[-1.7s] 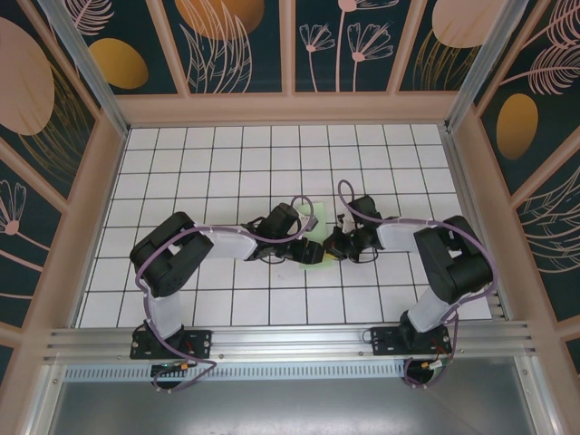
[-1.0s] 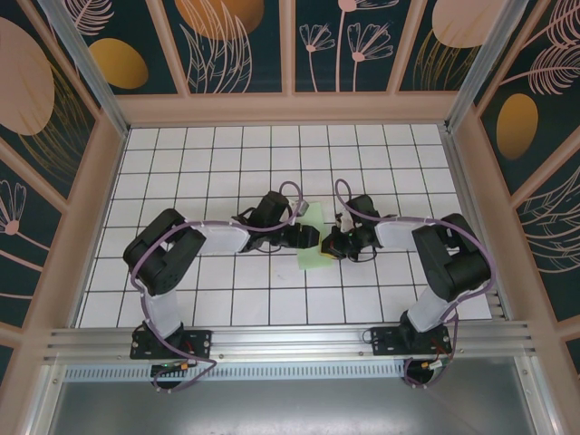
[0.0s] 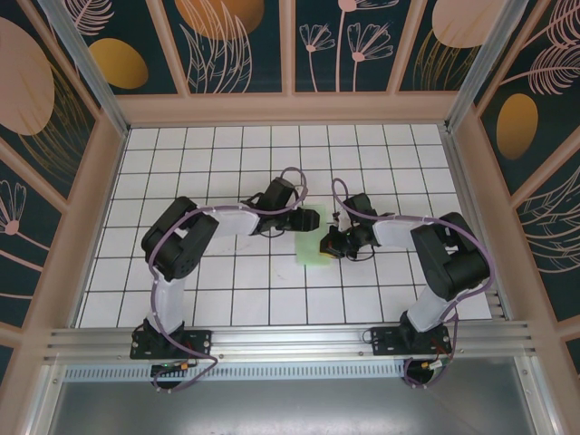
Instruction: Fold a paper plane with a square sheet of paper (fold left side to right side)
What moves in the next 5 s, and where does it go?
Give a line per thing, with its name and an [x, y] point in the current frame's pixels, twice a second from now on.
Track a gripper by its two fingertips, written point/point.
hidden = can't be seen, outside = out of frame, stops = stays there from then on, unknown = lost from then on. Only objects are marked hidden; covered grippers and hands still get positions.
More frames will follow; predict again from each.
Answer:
robot's left gripper: [303, 222]/[316, 222] [304, 217]/[319, 217] [305, 212]/[320, 213] [301, 201]/[317, 201] [300, 195]/[315, 195] [266, 178]/[283, 177] [290, 227]/[302, 226] [297, 240]/[309, 238] [302, 243]/[313, 241] [300, 247]/[312, 246] [300, 247]/[312, 246]
robot's right gripper: [321, 253]/[321, 253] [321, 252]/[321, 252] [320, 250]/[321, 250] [320, 248]/[320, 249] [320, 248]/[320, 248] [322, 235]/[331, 237] [330, 227]/[340, 231] [332, 234]/[341, 239] [332, 240]/[340, 245] [330, 242]/[338, 247] [329, 246]/[337, 250]

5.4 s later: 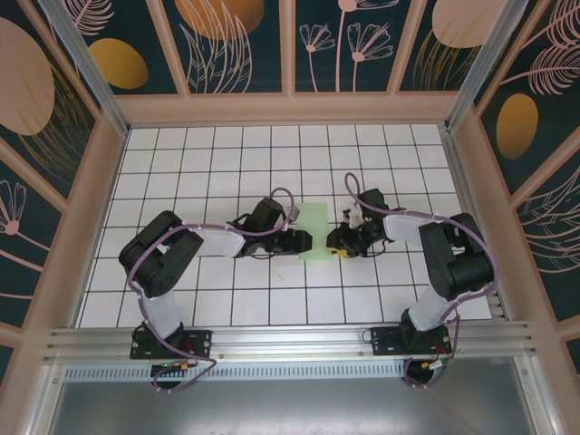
robot's left gripper: [300, 247]/[312, 246] [300, 247]/[312, 246] [300, 247]/[312, 246] [297, 248]/[310, 247] [304, 238]/[320, 244] [321, 245]/[341, 257] [318, 246]/[332, 255] [321, 248]/[327, 251] [327, 250]/[327, 250] stops
robot's right gripper: [326, 248]/[333, 251] [324, 244]/[330, 247] [320, 236]/[326, 240] [321, 228]/[324, 229] [323, 229]/[323, 230] [323, 229]/[323, 230] [323, 229]/[323, 230] [323, 232]/[324, 233] [322, 226]/[329, 230] [349, 213]/[353, 217] [335, 251]/[336, 252]

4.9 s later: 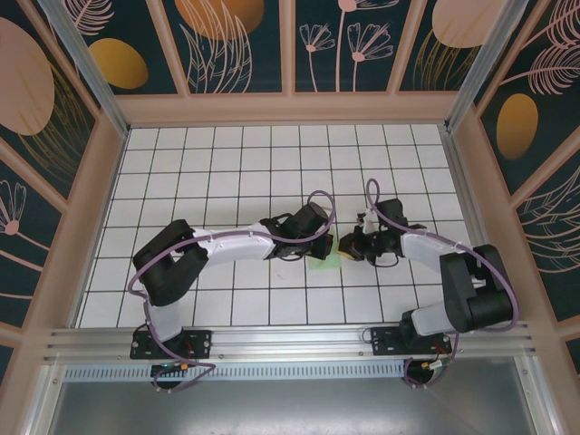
robot's left gripper: [328, 247]/[328, 247] [326, 245]/[326, 245] [319, 244]/[319, 244] [312, 241]/[313, 241] stops
robot's right gripper: [337, 250]/[338, 251] [333, 258]/[334, 259] [333, 258]/[334, 259] [333, 258]/[334, 259] [333, 258]/[334, 259] [333, 258]/[334, 259] [333, 258]/[334, 259] [333, 258]/[334, 259] [338, 250]/[341, 252] [328, 229]/[330, 231] [324, 235]/[327, 236]

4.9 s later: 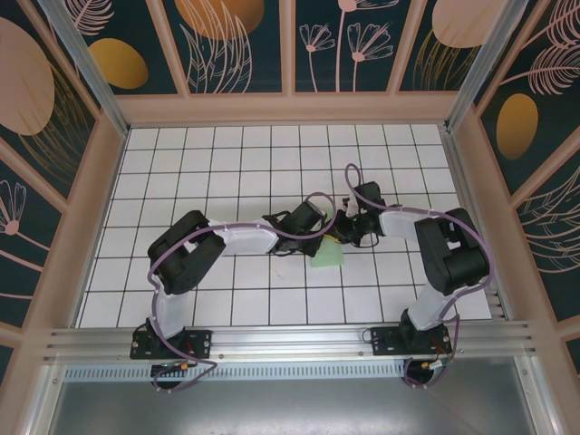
robot's left gripper: [313, 243]/[315, 243] [314, 242]/[315, 243] [307, 237]/[316, 241] [315, 240]/[324, 243] [319, 257]/[327, 260] stops
robot's right gripper: [324, 234]/[326, 236] [328, 238]/[330, 239] [328, 239]/[330, 240] [328, 239]/[330, 240] [328, 239]/[330, 240] [328, 239]/[331, 240] [327, 238]/[330, 239] [326, 244]/[326, 245] [320, 249]/[321, 250] [322, 248]/[323, 249] [328, 241]/[330, 241]

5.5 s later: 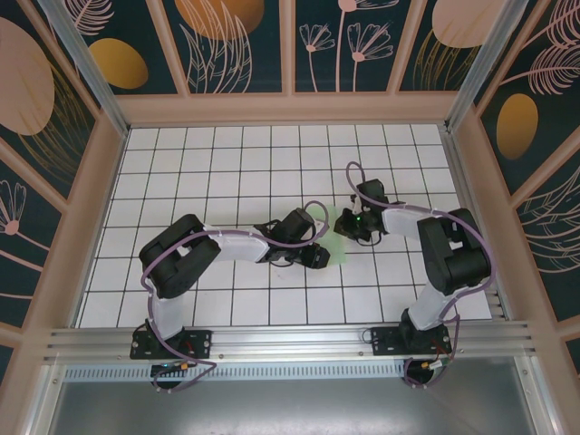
robot's left gripper: [319, 259]/[327, 262] [319, 259]/[327, 262] [319, 259]/[327, 262] [318, 260]/[326, 263] [318, 264]/[325, 268] [316, 268]/[323, 273] [310, 274]/[317, 278] [323, 250]/[330, 253] [318, 258]/[325, 261] stops
robot's right gripper: [337, 230]/[339, 231] [343, 223]/[346, 225] [330, 237]/[333, 238] [327, 238]/[330, 239] [327, 238]/[329, 239] [326, 238]/[329, 239] [325, 237]/[327, 238] [325, 236]/[327, 237] [325, 235]/[328, 236] [324, 232]/[326, 233] [321, 234]/[322, 235]

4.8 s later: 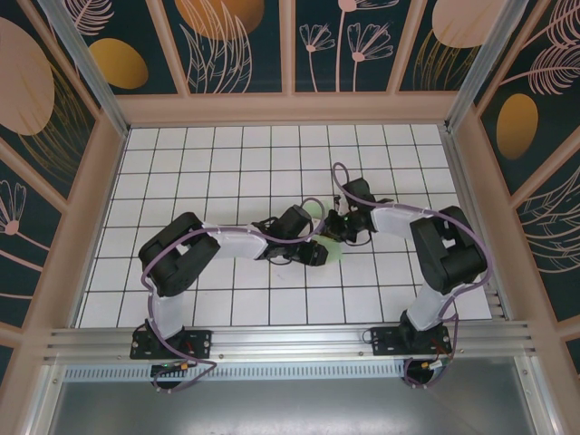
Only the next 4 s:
robot's left gripper: [318, 257]/[325, 260] [317, 258]/[325, 260] [318, 258]/[325, 260] [318, 251]/[328, 254] [303, 225]/[317, 227] [312, 237]/[314, 238] [314, 230]/[314, 230] [312, 233]/[313, 233] [308, 238]/[309, 238]
robot's right gripper: [321, 235]/[322, 235] [325, 233]/[327, 234] [336, 225]/[339, 226] [337, 218]/[343, 221] [339, 209]/[348, 213] [336, 210]/[346, 215] [328, 219]/[339, 226] [321, 220]/[332, 229] [317, 223]/[328, 233]

